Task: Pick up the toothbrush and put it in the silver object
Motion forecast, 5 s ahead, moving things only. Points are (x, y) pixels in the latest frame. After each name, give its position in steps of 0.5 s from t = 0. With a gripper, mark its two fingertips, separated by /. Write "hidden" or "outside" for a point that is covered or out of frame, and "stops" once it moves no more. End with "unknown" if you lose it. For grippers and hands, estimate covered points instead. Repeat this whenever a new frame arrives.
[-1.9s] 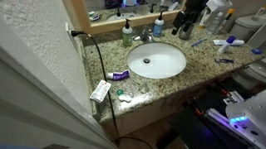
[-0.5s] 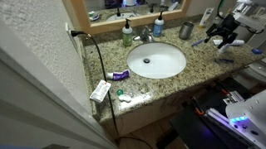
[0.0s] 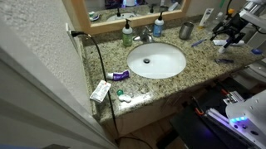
gripper: (224, 47)/(212, 41) (239, 38)/(226, 30) (242, 30)/(230, 21) (244, 23)/(232, 14) (232, 15)/(222, 6) (222, 21)/(212, 13) (212, 32)/(202, 27) (212, 36)/(201, 31) (210, 42)/(199, 38) (209, 44)/(199, 39) (206, 43)/(199, 39)

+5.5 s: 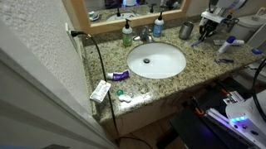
blue toothbrush: (199, 42) (200, 41) (219, 30) hidden hidden hidden hidden (191, 4) (190, 13) (192, 18) (193, 25)
gripper: (203, 41)/(200, 40) (205, 41)/(204, 40) (233, 22)/(232, 22) (248, 4)/(246, 3) outside outside outside outside (197, 4)/(196, 4) (199, 9)/(198, 9) (199, 17)/(197, 17)

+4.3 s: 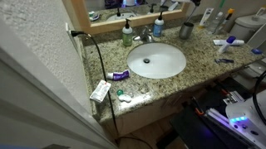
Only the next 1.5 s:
blue toothbrush: (192, 15) (192, 24) stops
gripper: (198, 5)/(197, 5) (198, 15)/(197, 15) (202, 17)/(197, 16) (206, 2)/outside

